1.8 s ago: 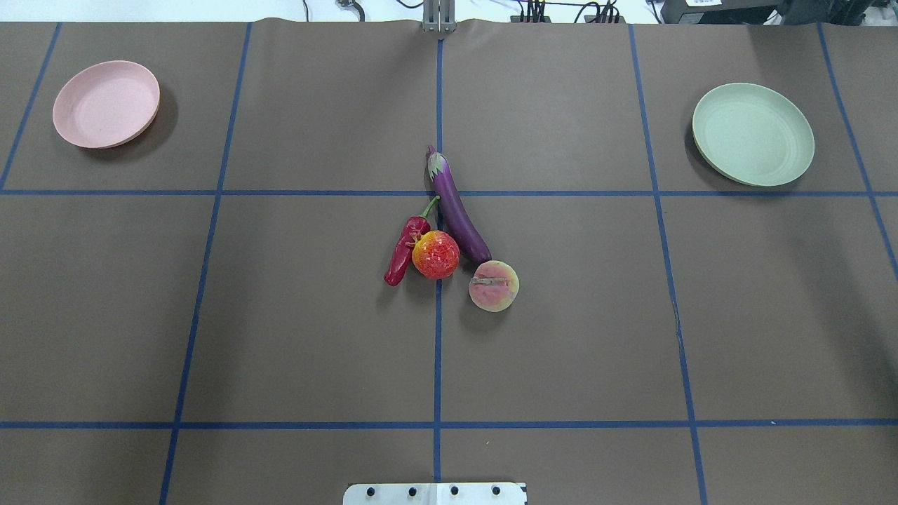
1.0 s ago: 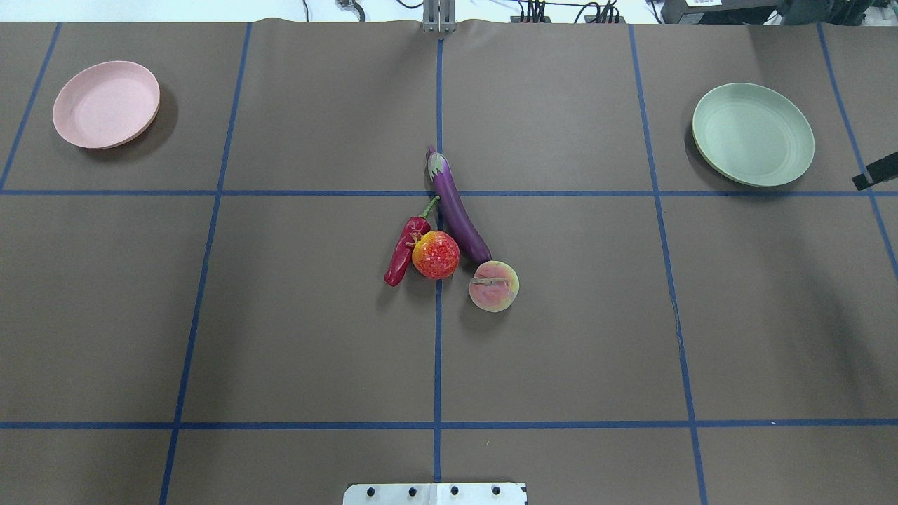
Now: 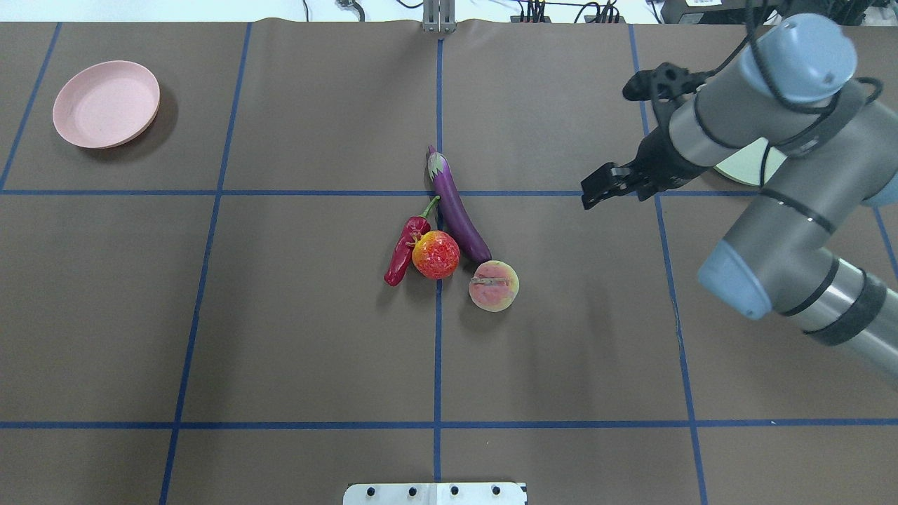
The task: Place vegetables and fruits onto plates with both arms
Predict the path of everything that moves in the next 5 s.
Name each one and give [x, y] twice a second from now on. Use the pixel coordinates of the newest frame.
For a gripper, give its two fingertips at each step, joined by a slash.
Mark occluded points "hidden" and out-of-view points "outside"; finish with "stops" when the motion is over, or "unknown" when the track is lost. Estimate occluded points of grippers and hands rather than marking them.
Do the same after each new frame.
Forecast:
peach: [494, 286] [494, 286] [494, 286] [494, 286] [494, 286] [494, 286] [496, 281] [518, 245] [588, 177] [674, 124] [705, 133]
robot's right gripper: [590, 202]/[639, 194] [493, 260]/[548, 253] [458, 277]/[512, 269] [470, 280]/[522, 267] [471, 289]/[522, 275] [472, 294]/[522, 279] [473, 295]/[517, 281] [488, 259]/[533, 245] [567, 186]/[609, 167] [658, 140]/[689, 119] [720, 139]/[747, 119]

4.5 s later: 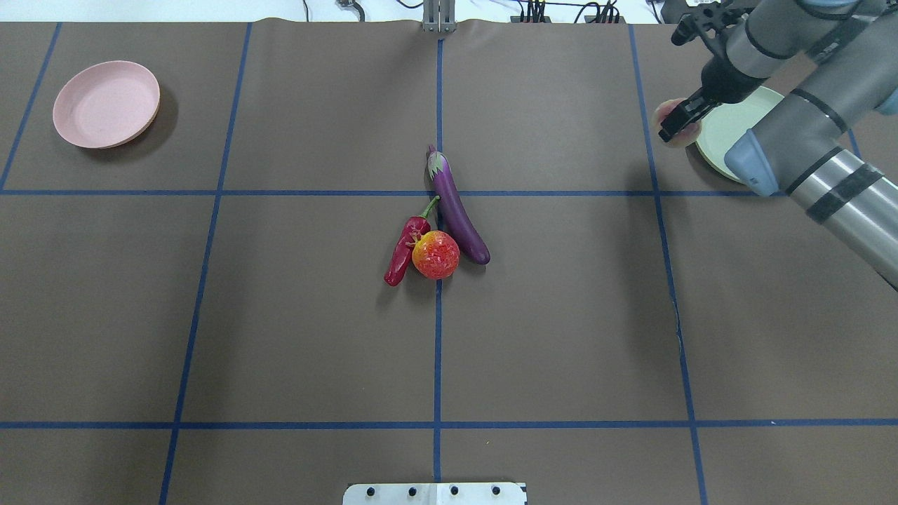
peach: [678, 122] [706, 134] [735, 146] hidden hidden [744, 142] stops
robot's right gripper: [661, 139]/[693, 118] [722, 140]/[748, 120] [727, 142]/[761, 123] [656, 115]/[698, 105] [529, 146]/[576, 142] [437, 203]/[490, 195] [418, 240]/[469, 223] [412, 274]/[460, 253] [414, 278]/[461, 254] [418, 265]/[464, 240] [418, 264]/[463, 239]

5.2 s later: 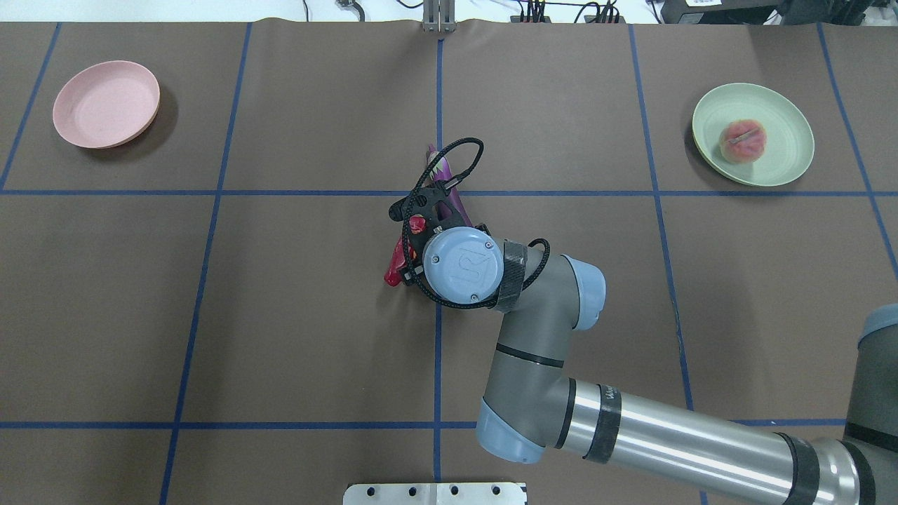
red pomegranate: hidden hidden hidden hidden [624, 116] [774, 85] [798, 102] [793, 112] [785, 115] stops
robot's right gripper: [417, 264]/[462, 239] [414, 261]/[455, 239] [409, 248]/[449, 228] [453, 189]/[496, 177] [596, 118]/[640, 114] [746, 87]/[788, 78] [785, 105]/[823, 96] [773, 118]/[814, 109] [782, 103]/[826, 95] [868, 113]/outside outside

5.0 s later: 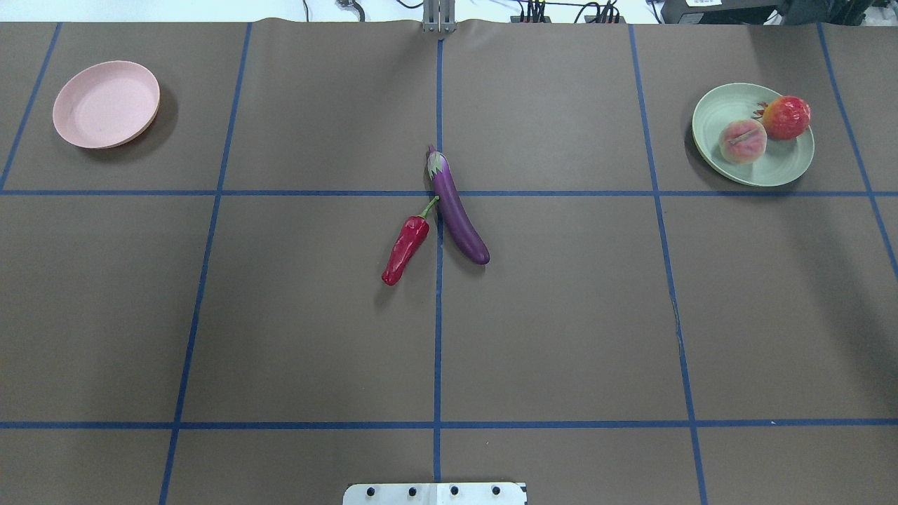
red chili pepper: [407, 245] [407, 245] [407, 245] [407, 245] [407, 245] [389, 227] [361, 199] [301, 163] [167, 120] [109, 116] [99, 116]
robot's left gripper: outside [108, 182]/[160, 187] [282, 228]/[333, 229] [364, 234]/[414, 233] [385, 242]/[434, 243] [395, 246]/[424, 247] [390, 223]/[407, 224] [300, 169]/[317, 172] [156, 115]/[172, 121] [90, 108]/[109, 115] [89, 86]/[136, 101]

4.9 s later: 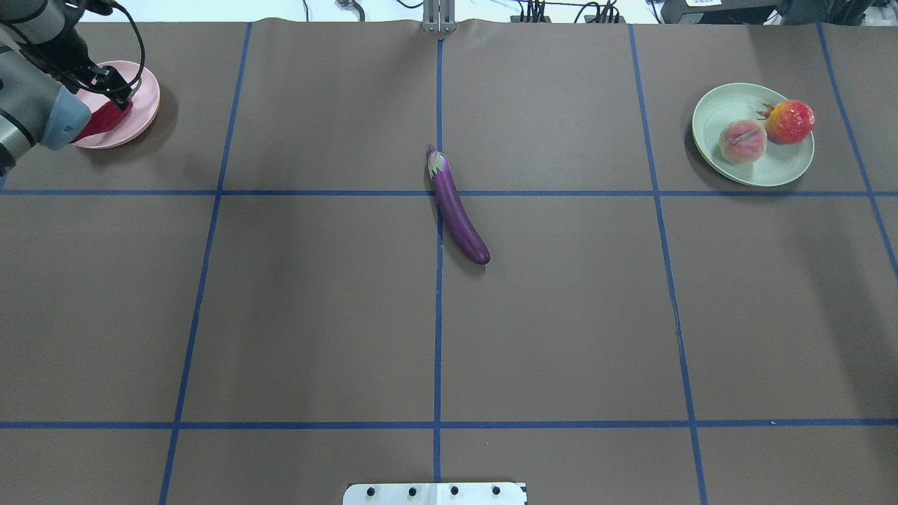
purple eggplant: [456, 209] [456, 209] [456, 209] [456, 209] [457, 206] [458, 202] [459, 198] [390, 150] [275, 112] [161, 75] [98, 58]
robot's left gripper: [85, 94]/[123, 108] [158, 102]/[207, 107] [309, 154]/[358, 149] [406, 200]/[454, 187] [441, 225]/[486, 209] [449, 228]/[483, 216] [455, 214]/[475, 208] [400, 163]/[421, 160] [262, 122]/[281, 127] [142, 87]/[159, 97] [76, 70]/[91, 82]

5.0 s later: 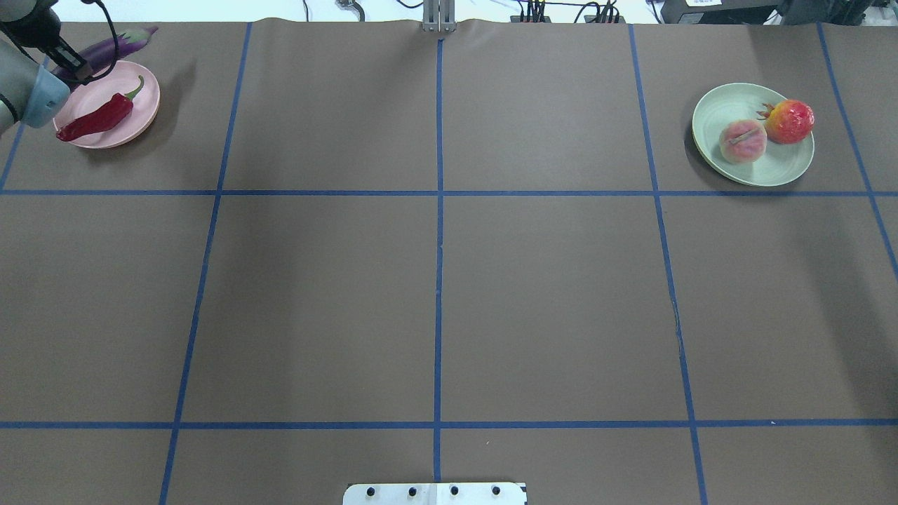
robot's left gripper: [74, 70]/[89, 82] [58, 67]/[78, 82] [55, 54]/[94, 81] [37, 77]/[76, 92] outside outside outside outside outside outside outside

